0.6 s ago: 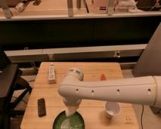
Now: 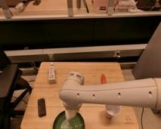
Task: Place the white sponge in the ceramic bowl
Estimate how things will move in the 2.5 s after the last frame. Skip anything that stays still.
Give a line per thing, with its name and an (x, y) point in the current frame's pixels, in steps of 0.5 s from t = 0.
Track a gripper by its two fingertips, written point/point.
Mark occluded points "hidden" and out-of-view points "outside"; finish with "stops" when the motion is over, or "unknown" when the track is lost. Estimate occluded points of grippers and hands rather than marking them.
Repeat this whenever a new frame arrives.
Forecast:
white sponge: (71, 113) (72, 114) (72, 115) (72, 116) (72, 119) (72, 120)
robot's right gripper: (74, 111)/(73, 111) (76, 112)/(72, 112) (79, 113)/(69, 112) (85, 114)/(64, 112) (85, 114)/(64, 112) (86, 115)/(65, 112)

